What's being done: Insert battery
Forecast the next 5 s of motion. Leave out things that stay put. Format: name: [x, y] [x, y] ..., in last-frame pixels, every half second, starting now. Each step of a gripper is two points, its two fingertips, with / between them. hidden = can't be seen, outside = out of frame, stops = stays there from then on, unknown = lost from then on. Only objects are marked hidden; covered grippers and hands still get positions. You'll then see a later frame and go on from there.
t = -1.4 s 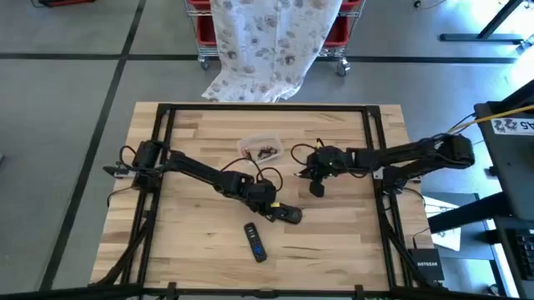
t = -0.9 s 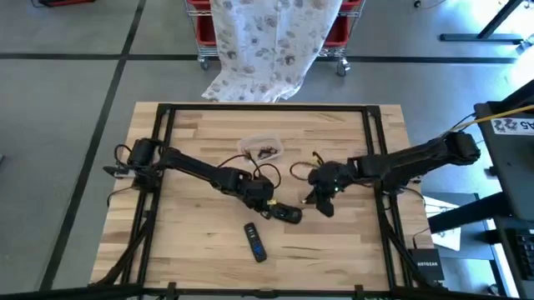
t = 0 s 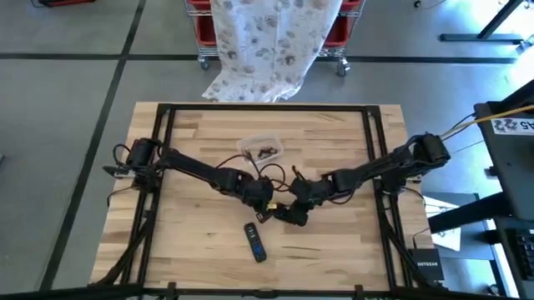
black computer mouse: [285, 213] [285, 213] [285, 212] [285, 212] [287, 212] [294, 216] [298, 220] stops
left gripper: [278, 217]/[282, 207] [278, 216]/[282, 207] [278, 215]/[282, 207] [279, 215]/[282, 207] [282, 216]/[285, 209] [284, 215]/[285, 209] [283, 216]/[284, 211] [278, 223]/[280, 219] [275, 231]/[277, 226] [275, 230]/[278, 225] [279, 224]/[281, 220]
right gripper: [286, 219]/[289, 206] [285, 218]/[288, 206] [283, 217]/[286, 205] [282, 217]/[285, 205] [283, 217]/[287, 206] [291, 221]/[290, 209] [300, 223]/[291, 214] [304, 225]/[294, 217] [303, 226]/[294, 217] [299, 226]/[294, 215] [296, 225]/[295, 213]

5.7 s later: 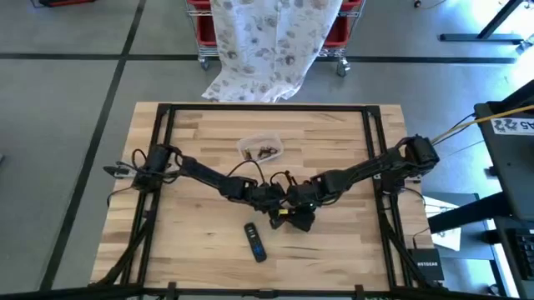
left gripper: [291, 217]/[292, 213] [291, 217]/[292, 213] [291, 218]/[292, 213] [292, 218]/[293, 214] [292, 219]/[292, 215] [291, 220]/[292, 216] [289, 221]/[290, 216] [286, 222]/[288, 217] [282, 221]/[284, 217] [275, 227]/[277, 223] [277, 226]/[280, 222]
right gripper: [295, 223]/[295, 212] [294, 223]/[294, 212] [293, 223]/[292, 212] [292, 224]/[290, 213] [293, 226]/[290, 214] [295, 227]/[290, 216] [289, 230]/[287, 218] [279, 233]/[280, 221] [268, 237]/[281, 225] [275, 237]/[275, 227] [274, 241]/[278, 228]

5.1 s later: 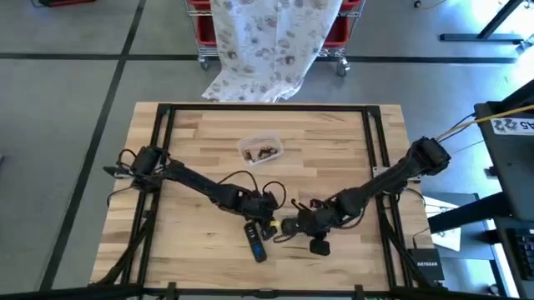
right gripper: [274, 242]/[279, 228] [281, 232]/[285, 221] [292, 228]/[290, 215] [291, 230]/[294, 216] [286, 230]/[289, 217] [285, 230]/[288, 217] [284, 231]/[288, 218] stops

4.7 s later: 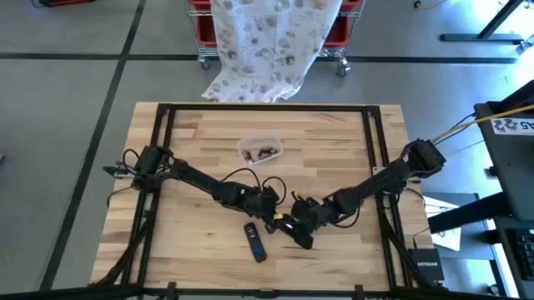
left gripper: [282, 220]/[285, 216] [286, 222]/[289, 218] [287, 222]/[290, 217] [281, 219]/[284, 215] [272, 217]/[275, 213] [272, 222]/[275, 218] [281, 227]/[284, 223] [286, 228]/[288, 224] [287, 226]/[290, 222] stops

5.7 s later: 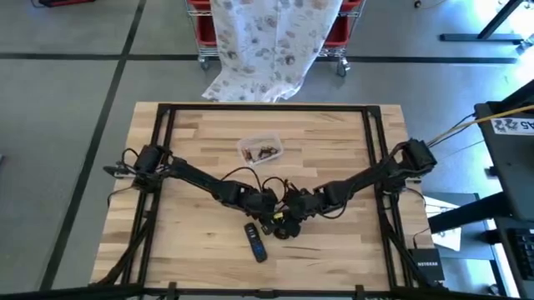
left gripper: [282, 221]/[285, 217] [279, 221]/[281, 217] [276, 221]/[278, 217] [273, 221]/[275, 217] [267, 217]/[269, 213] [261, 213]/[263, 208] [244, 192]/[246, 188] [235, 166]/[238, 162] [234, 140]/[236, 136] [236, 133]/[239, 128] [246, 153]/[249, 149]
right gripper: [276, 227]/[286, 222] [277, 226]/[287, 220] [278, 225]/[287, 219] [279, 223]/[288, 217] [277, 221]/[282, 213] [275, 218]/[276, 209] [279, 184]/[277, 178] [280, 161]/[276, 157] [278, 152]/[274, 147] [276, 146]/[273, 141] [276, 143]/[272, 139]

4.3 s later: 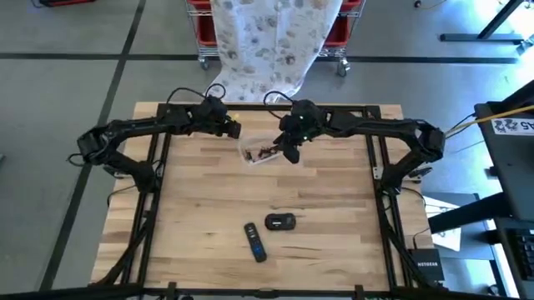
left gripper: [233, 125]/[235, 120] [242, 145]/[245, 141] [252, 160]/[255, 157] [261, 155]/[263, 150] [261, 154]/[264, 149] [262, 152]/[264, 148] [263, 152]/[266, 148] [265, 153]/[268, 149] [266, 153]/[268, 149] [265, 152]/[267, 147] [263, 149]/[265, 145]
right gripper: [276, 147]/[273, 142] [276, 144]/[272, 140] [275, 143]/[272, 139] [274, 147]/[270, 142] [270, 150]/[266, 145] [265, 153]/[261, 147] [265, 160]/[261, 151] stops

